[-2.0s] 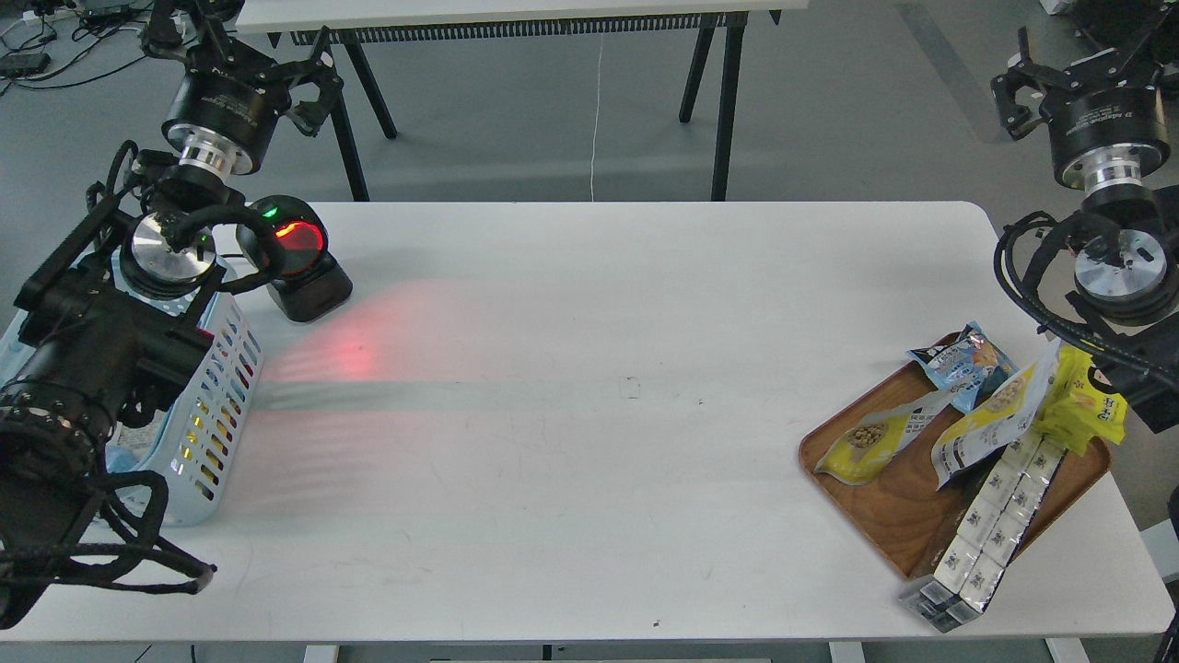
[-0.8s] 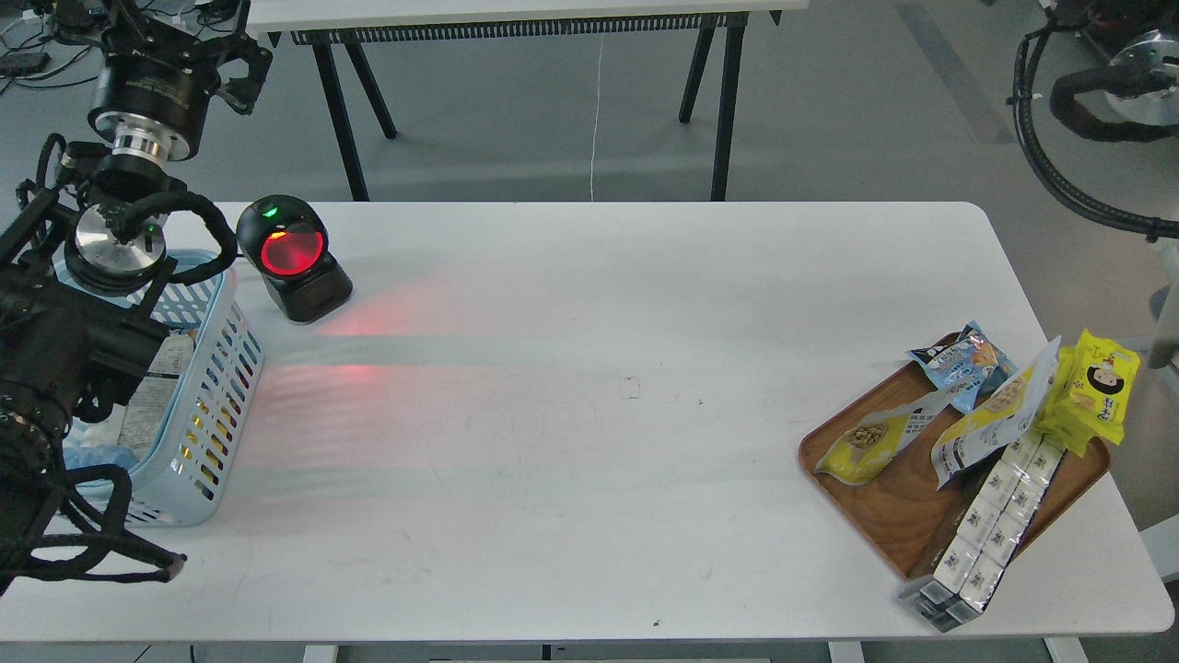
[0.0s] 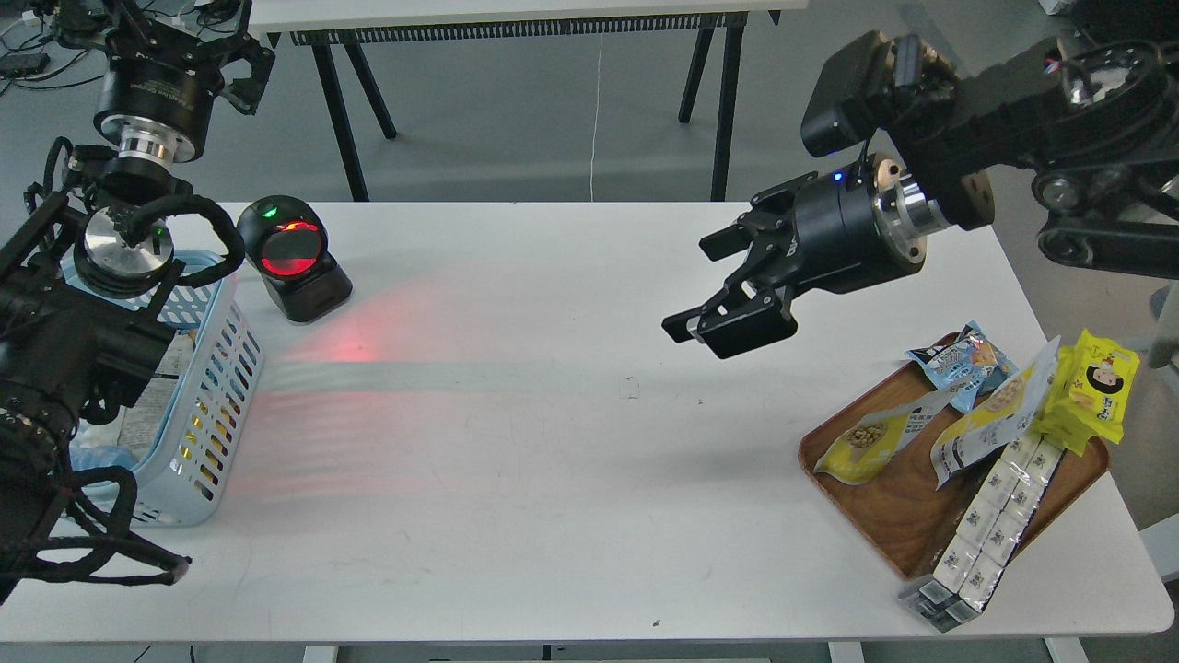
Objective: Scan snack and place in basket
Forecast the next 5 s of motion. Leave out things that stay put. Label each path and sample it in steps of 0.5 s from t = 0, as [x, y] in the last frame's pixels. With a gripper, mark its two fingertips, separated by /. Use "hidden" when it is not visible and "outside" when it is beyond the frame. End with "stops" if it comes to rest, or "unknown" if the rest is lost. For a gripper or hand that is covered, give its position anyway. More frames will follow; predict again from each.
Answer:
yellow and white snack pouch: [879, 438] [879, 438] [879, 438] [876, 438] [865, 428] [801, 340] [665, 259] [573, 287] [520, 338] [501, 353] [525, 364]
robot's left gripper: outside/[260, 4] outside outside stops
robot's right gripper: [675, 358]/[703, 282] [816, 474]/[801, 387] [885, 445]/[871, 369] [892, 420]/[888, 388] [887, 409]/[887, 409] [841, 328]/[841, 328] [707, 237]/[707, 237] [581, 277]/[581, 277] [545, 325]/[545, 324] [530, 337]/[530, 333] [532, 342]/[532, 333]

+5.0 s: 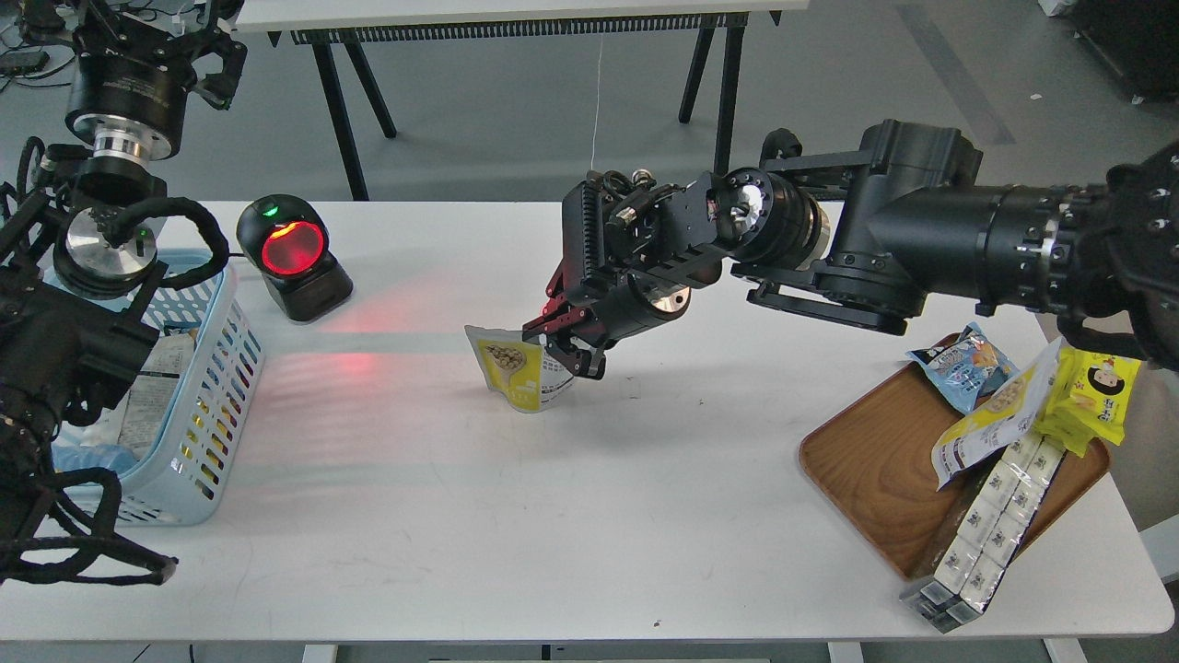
yellow and white snack pouch: [525, 365] [529, 361] [529, 361] [529, 361] [529, 361] [529, 361] [529, 361] [529, 361] [534, 358] [502, 331] [398, 284]
robot's left gripper: outside outside outside outside outside [644, 246]/[591, 191] [570, 349]/[535, 283] [541, 353]/[518, 312] [525, 332]/[523, 327] [500, 294]/[500, 294] [373, 259]/[373, 259]
robot's right gripper: [532, 343]/[532, 332] [562, 319]/[570, 238] [639, 101]/[692, 60] outside/[848, 33] outside/[949, 11] outside/[937, 75] outside/[931, 54] outside/[914, 66] outside/[907, 71] outside/[921, 64] [1057, 3]/[950, 63]

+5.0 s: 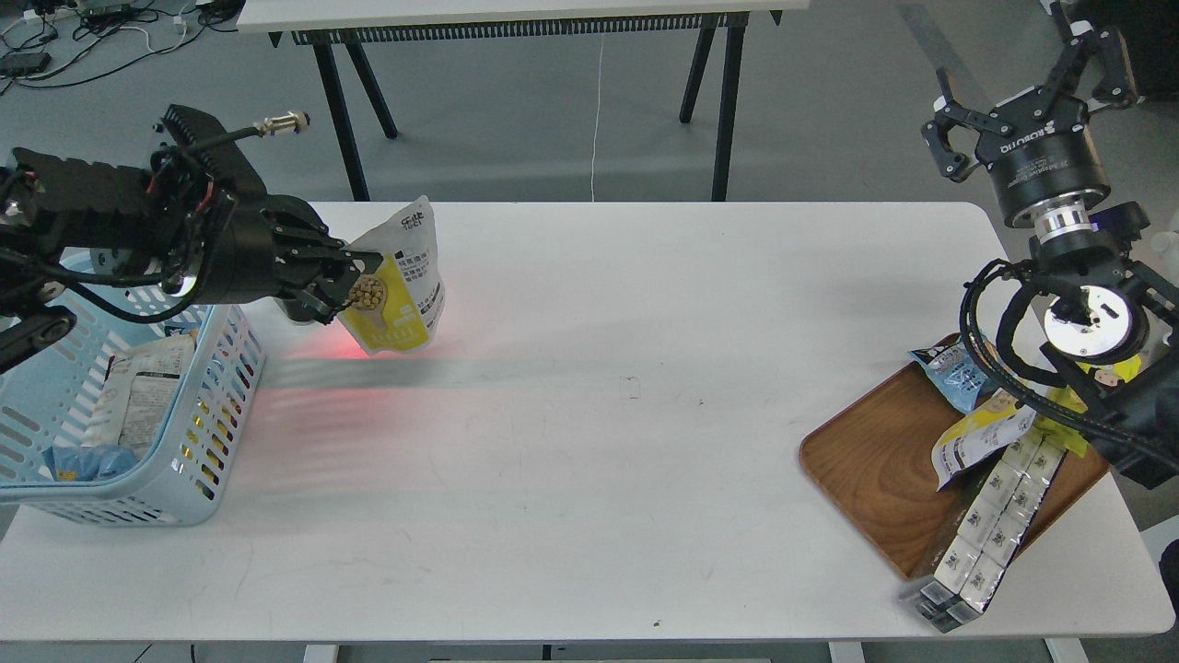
yellow and white snack pouch: [389, 280] [372, 256] [357, 247] [379, 254] [272, 188] [169, 215] [101, 255] [139, 316] [125, 326] stops
robot's left gripper: [367, 256]/[367, 256] [348, 231]/[348, 231] [337, 224]/[337, 224] [357, 229]/[357, 229] [230, 162]/[229, 162] [97, 175]/[95, 174] [57, 240]/[56, 239] [101, 266]/[85, 259] [144, 53]/[98, 81] outside outside
robot's right gripper: [1061, 8]/[953, 66] [1053, 21]/[946, 75] [1051, 19]/[944, 74] [1041, 19]/[935, 74] [1041, 20]/[935, 74] [1025, 23]/[921, 77] [1024, 23]/[920, 77] [1026, 19]/[921, 74] [1040, 8]/[933, 64] outside outside/[967, 21]

